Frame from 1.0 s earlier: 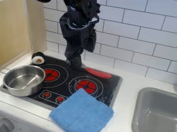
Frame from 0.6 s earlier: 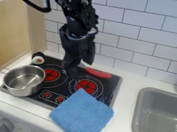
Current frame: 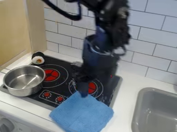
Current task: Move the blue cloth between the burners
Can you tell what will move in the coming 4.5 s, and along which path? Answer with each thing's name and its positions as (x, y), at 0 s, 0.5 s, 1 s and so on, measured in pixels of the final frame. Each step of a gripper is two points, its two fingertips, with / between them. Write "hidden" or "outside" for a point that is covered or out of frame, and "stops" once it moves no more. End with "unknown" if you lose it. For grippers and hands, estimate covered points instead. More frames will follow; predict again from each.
blue cloth: (82, 113) (82, 113) (82, 113) (82, 113) (83, 113) (82, 110) (81, 96) (66, 86) (62, 85) (57, 84)
steel pan: (24, 80) (24, 80) (24, 80) (24, 80) (24, 80) (24, 80) (24, 80) (22, 80) (18, 79) (14, 78)
black robot gripper: (84, 97)/(105, 85) (81, 105)/(102, 95) (77, 115)/(100, 107) (75, 117)/(98, 111) (74, 115)/(97, 108) (74, 111)/(95, 104) (72, 97)/(92, 90) (57, 87)/(76, 80) (53, 86)/(71, 79) (48, 85)/(67, 77)

